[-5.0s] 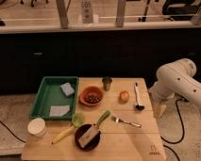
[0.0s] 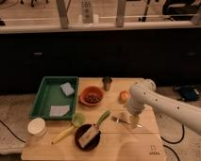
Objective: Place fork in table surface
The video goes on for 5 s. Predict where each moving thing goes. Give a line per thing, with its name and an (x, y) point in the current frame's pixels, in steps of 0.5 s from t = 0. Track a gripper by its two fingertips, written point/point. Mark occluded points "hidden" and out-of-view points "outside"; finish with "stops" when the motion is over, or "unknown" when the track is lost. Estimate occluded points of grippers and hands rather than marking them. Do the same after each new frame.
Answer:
robot's right gripper: (133, 128)/(124, 109) (132, 128)/(124, 110) (132, 128)/(124, 110) (132, 129)/(124, 110) (131, 129)/(123, 110) (131, 129)/(123, 110) (130, 128)/(124, 112) (128, 124)/(125, 116) (129, 118)/(129, 117) (131, 122)/(127, 113) (133, 128)/(127, 109)

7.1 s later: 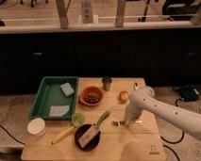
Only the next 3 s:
metal fork: (127, 122) (127, 121) (128, 119) (128, 118) (128, 116) (129, 115) (129, 113)
robot's right gripper: (126, 124)/(125, 123) (125, 124)/(125, 123) (124, 116)/(123, 115) (127, 109)/(127, 108) (130, 108)/(130, 107) (129, 112)/(128, 111) (128, 114)/(127, 113)

